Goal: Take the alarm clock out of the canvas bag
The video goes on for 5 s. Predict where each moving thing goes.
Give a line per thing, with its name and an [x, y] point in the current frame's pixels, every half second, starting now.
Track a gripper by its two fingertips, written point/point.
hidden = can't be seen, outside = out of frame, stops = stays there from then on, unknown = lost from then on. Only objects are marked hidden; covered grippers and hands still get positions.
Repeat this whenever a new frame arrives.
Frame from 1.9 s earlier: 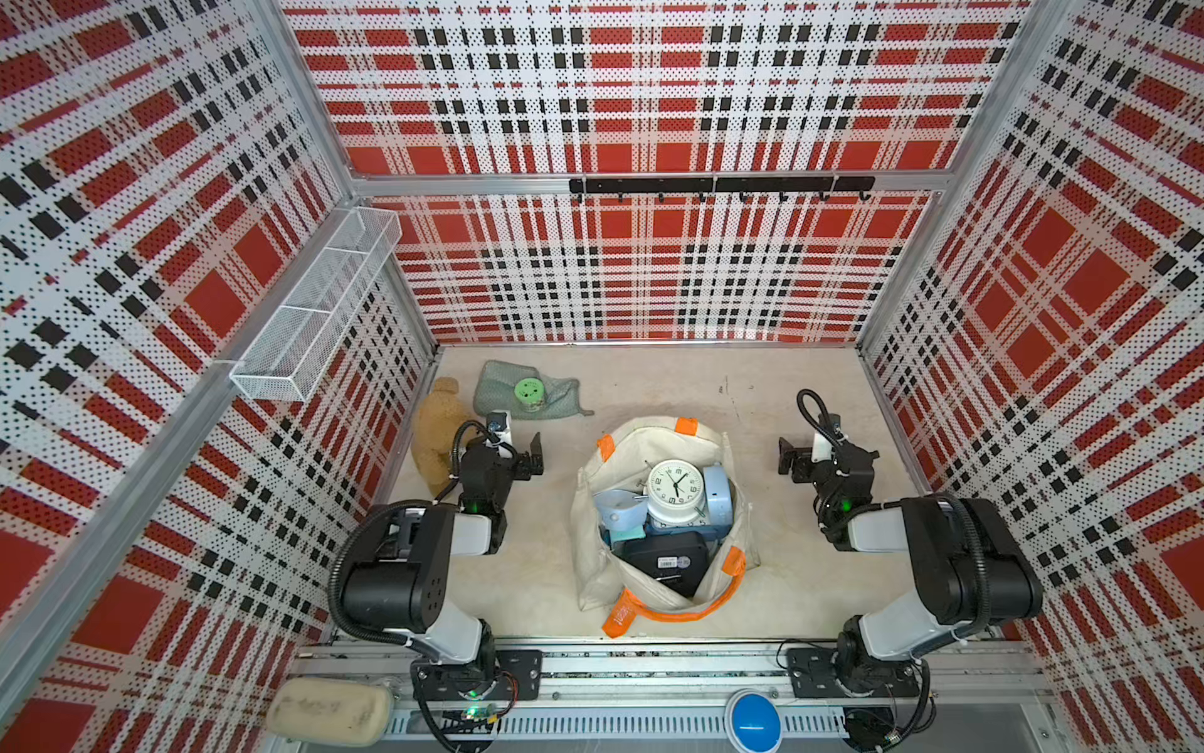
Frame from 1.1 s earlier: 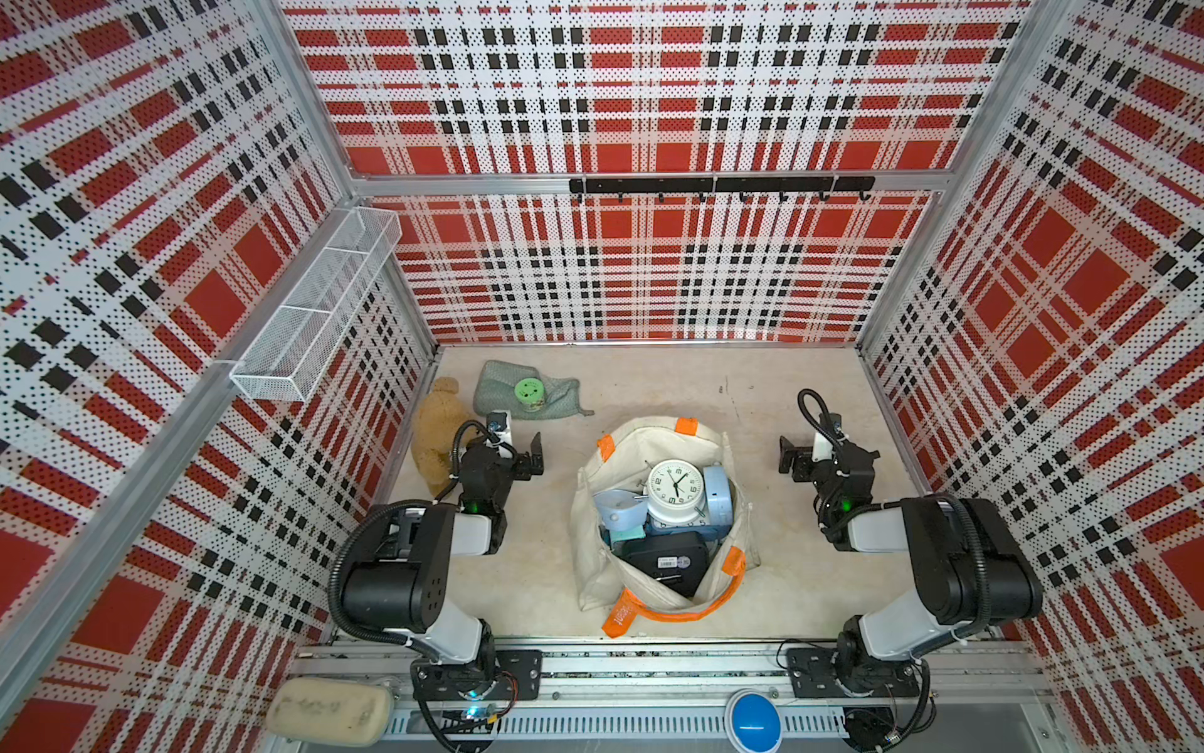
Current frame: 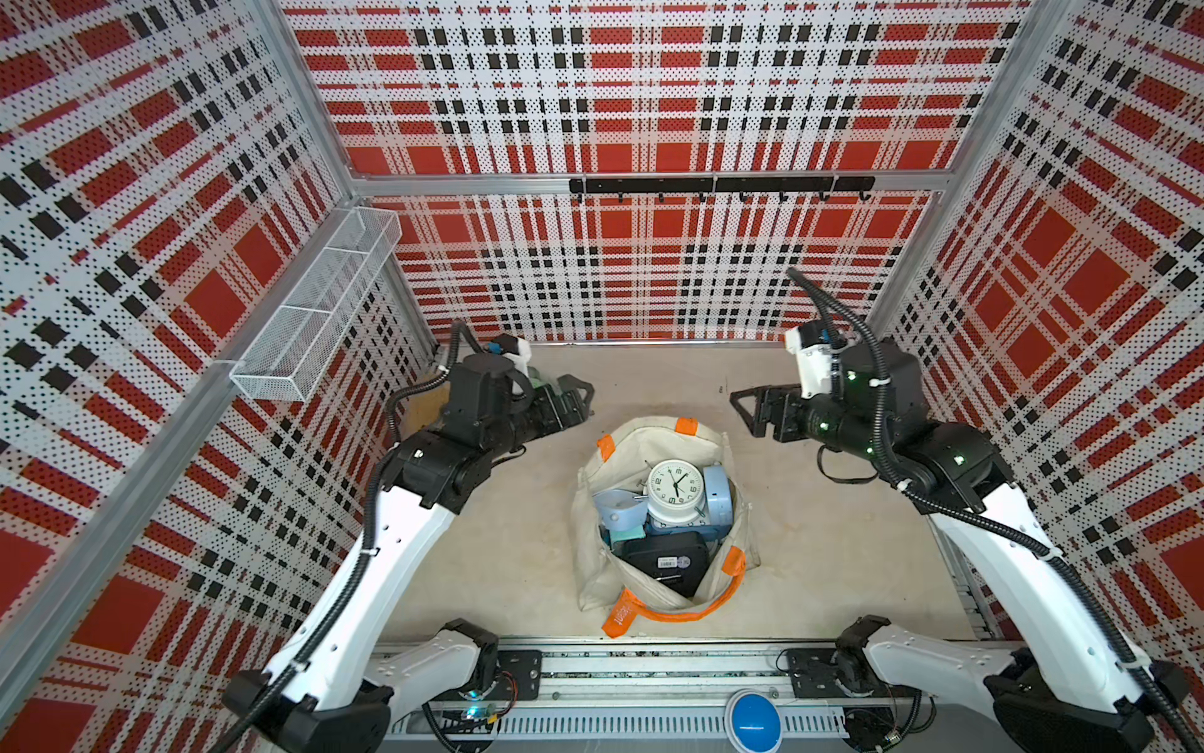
cream canvas bag with orange handles: [662, 520] [662, 520] [662, 520] [663, 521] [663, 523] [663, 524] [652, 517] [614, 504] [587, 491] [592, 484] [605, 487]
light blue square alarm clock: [717, 497] [717, 497] [717, 497] [717, 497] [717, 498] [716, 498] [703, 486] [688, 435] [770, 408] [802, 416] hidden
light blue rounded alarm clock: [623, 510] [623, 510] [623, 510] [624, 511] [626, 513] [626, 513] [609, 508] [566, 498] [548, 484] [562, 472] [582, 467]
white round alarm clock: [675, 489] [675, 489] [675, 489] [675, 490] [675, 492] [674, 492] [660, 489] [622, 482] [597, 464] [610, 459] [630, 464]
black rectangular alarm clock: [664, 561] [664, 561] [664, 561] [664, 561] [665, 561] [666, 561] [656, 557] [611, 545] [579, 534] [576, 524] [584, 519]
robot's left gripper: [543, 406]/[588, 388] [540, 494]/[598, 487] [565, 488]/[608, 480] [597, 499]/[604, 498] [601, 499]/[607, 499] [601, 497]/[606, 496] [573, 480]/[578, 479] [512, 467]/[517, 465] [512, 452]/[518, 451] [546, 440]/[551, 439] [584, 432]/[589, 432]
robot's right gripper: [733, 396]/[773, 393] [672, 456]/[714, 440] [658, 486]/[700, 474] [686, 492]/[734, 483] [698, 491]/[738, 485] [703, 487]/[724, 484] [694, 475]/[715, 471] [669, 421]/[690, 416] [765, 374]/[787, 373] [804, 406]/[822, 403] [799, 409]/[823, 405]

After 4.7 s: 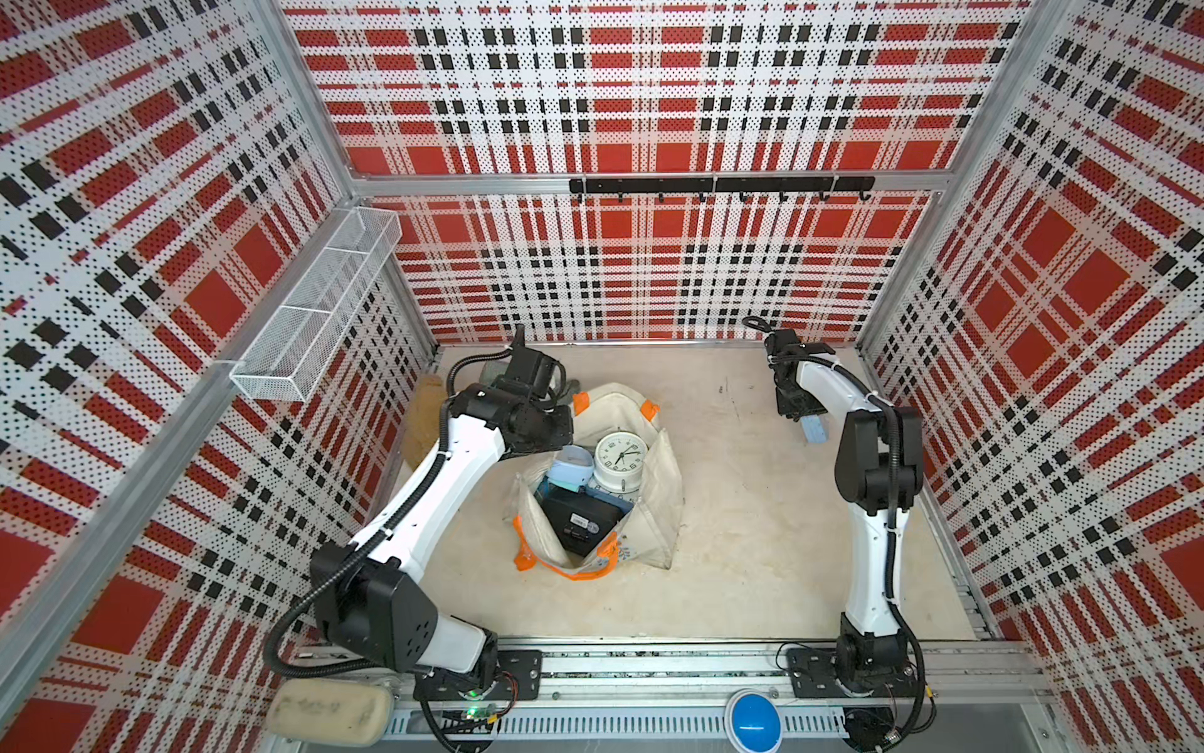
cream canvas bag with orange handles: [598, 482] [610, 491] [622, 499] stops
light blue rounded alarm clock: [572, 467] [588, 467] [604, 468] [621, 469] [609, 468] [609, 466] hidden hidden hidden hidden [596, 469]
white round alarm clock: [621, 459] [636, 467] [652, 474] [668, 482] [657, 490] [652, 491] hidden hidden hidden hidden [655, 491]
black rectangular alarm clock: [579, 520] [588, 518] [596, 517] stops
robot's left gripper: [562, 438]/[567, 438] [594, 430]/[600, 430] [605, 433]/[610, 432] [616, 441]/[621, 440] [580, 434]/[601, 427] [571, 481]/[606, 475] [523, 491]/[572, 476] [484, 478]/[539, 459] [492, 479]/[546, 460] [500, 475]/[553, 455] [508, 454]/[563, 438]
robot's right gripper: [804, 412]/[821, 409] [793, 410]/[823, 407] [781, 371]/[818, 371] [642, 408]/[668, 399] [658, 484]/[689, 480] [649, 506]/[687, 494] [621, 475]/[654, 451] [580, 494]/[608, 459] [592, 477]/[617, 449] [595, 468]/[609, 453] [600, 470]/[614, 455]

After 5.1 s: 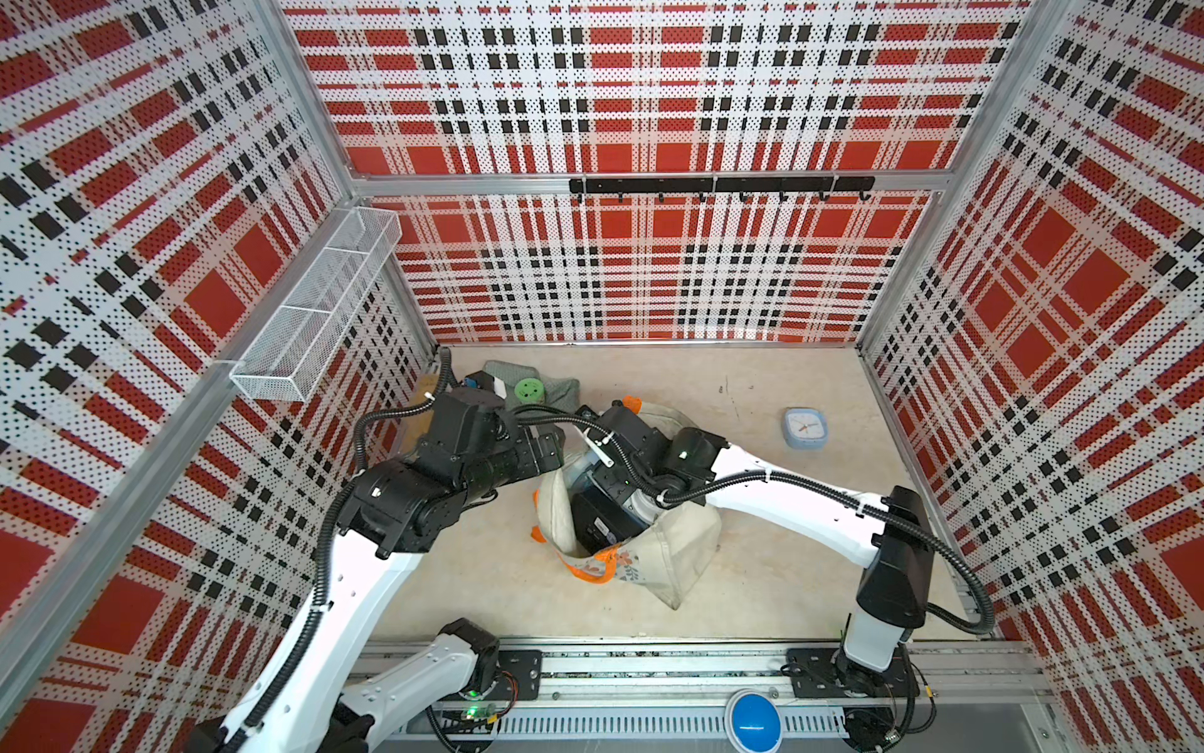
light blue rounded alarm clock: [598, 465] [661, 439] [723, 414] [773, 395] [770, 404] [768, 412] [768, 412] hidden hidden [768, 412] hidden
robot's left gripper: [510, 451]/[564, 435] [524, 440]/[579, 428] [545, 426]/[603, 420] [614, 413]/[672, 422] [622, 427]/[678, 439] [624, 424]/[679, 434] [614, 422]/[669, 429] [613, 436]/[670, 446] [597, 481]/[654, 489] [619, 489]/[668, 499] [649, 546]/[683, 557]
robot's right gripper: [600, 470]/[615, 455] [623, 449]/[639, 436] [680, 399]/[700, 389] [768, 402]/[789, 397] [747, 407]/[764, 400] [743, 408]/[761, 398] [739, 410]/[762, 397] [737, 381]/[771, 370] [729, 394]/[771, 385] [709, 418]/[746, 412] [685, 460]/[724, 455]

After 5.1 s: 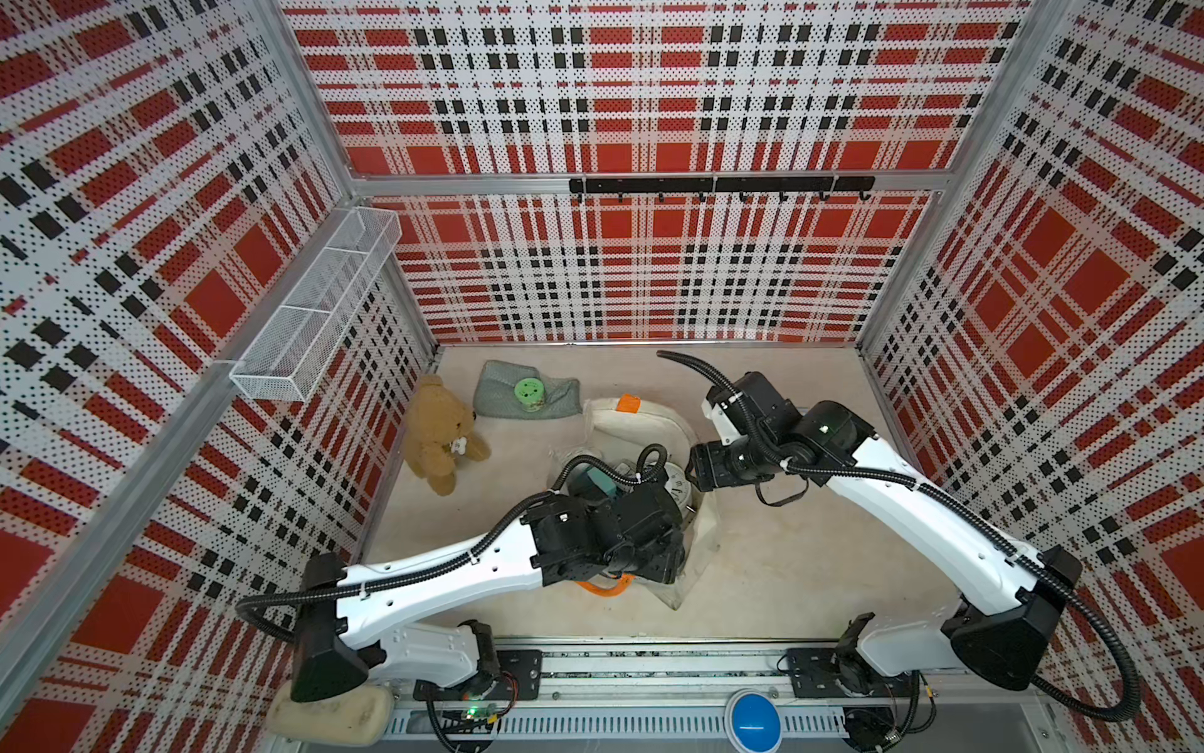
white round alarm clock: [664, 489] [664, 491] [664, 491] hidden hidden [633, 451] [673, 412] [747, 398] [762, 390] stops
robot's left gripper: [648, 547]/[684, 557] [618, 520]/[668, 515] [632, 530]/[669, 531] [642, 522]/[655, 523] [636, 511]/[640, 511] [607, 486]/[612, 486] [645, 433]/[651, 436] [720, 428]/[724, 431] [734, 422]/[739, 425] [736, 415]/[741, 417] [724, 405]/[755, 421]
robot's right gripper: [687, 473]/[724, 468] [712, 526]/[744, 525] [708, 534]/[740, 534] [706, 533]/[737, 533] [703, 531]/[739, 530] [692, 491]/[731, 488] [730, 405]/[770, 408] [754, 400]/[783, 420] [760, 394]/[790, 420] [749, 367]/[764, 389] [751, 368]/[761, 383]

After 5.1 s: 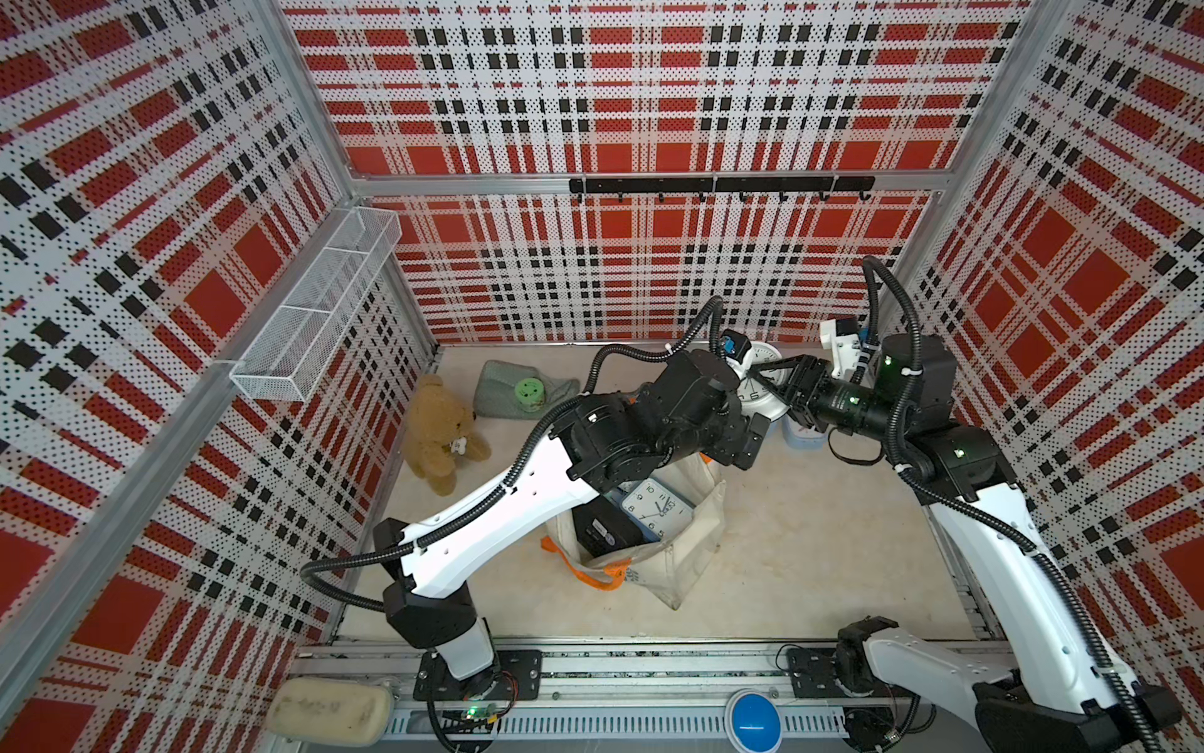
white round alarm clock: [760, 382] [752, 386] [724, 404] [710, 415] [712, 417] [716, 423] stops
robot's left gripper: [711, 398]/[766, 425] [616, 392]/[677, 409] [609, 399]/[667, 412] [613, 400]/[670, 412] [612, 399]/[669, 409] [611, 397]/[668, 407] [602, 403]/[659, 411] [586, 486]/[633, 485] [591, 557]/[624, 556] [584, 570]/[616, 565] [576, 577]/[604, 569]
robot's right gripper: [752, 369]/[762, 385] [754, 368]/[770, 383] [721, 389]/[738, 401] [704, 401]/[722, 415] [705, 392]/[729, 409] [710, 398]/[741, 418] [715, 391]/[748, 410] [670, 409]/[704, 405] [651, 519]/[679, 512] [645, 563]/[682, 555] [619, 537]/[656, 523]

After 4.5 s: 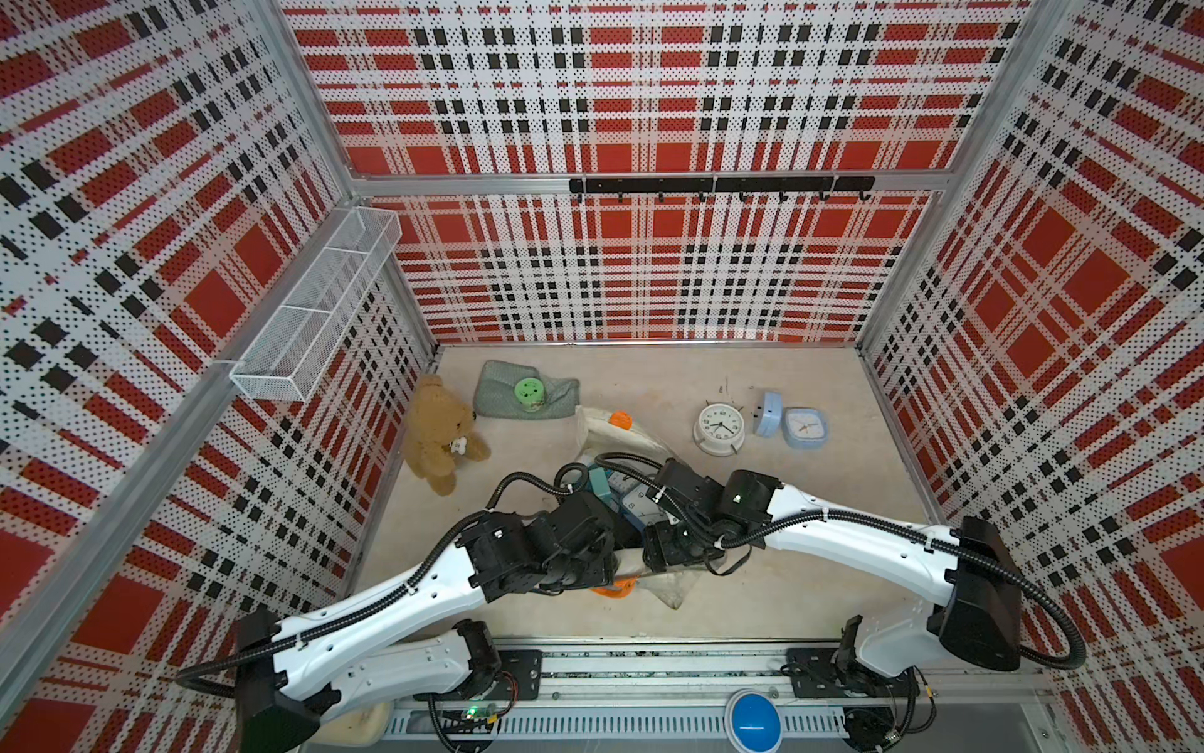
black rectangular alarm clock: [606, 529] [604, 526] [603, 524] [602, 521] [600, 516] [600, 465] [755, 445] [817, 445] [817, 458] [818, 471] [815, 477]
robot's left gripper: [584, 570]/[616, 565] [576, 577]/[604, 569] [573, 575]/[600, 566] [573, 575]/[599, 566] [570, 572]/[602, 561] [568, 519]/[614, 511] [592, 443]/[643, 457] [680, 442]/[729, 477] [684, 451]/[733, 487] [677, 443]/[727, 475] [675, 442]/[724, 473]
robot's right gripper: [645, 563]/[682, 555] [619, 537]/[656, 523] [596, 536]/[623, 521] [595, 540]/[616, 528] [597, 537]/[615, 526] [607, 477]/[626, 465] [739, 410]/[763, 402] [839, 498]/[865, 496] [827, 480]/[849, 476] [820, 476]/[844, 471] [796, 479]/[831, 475]

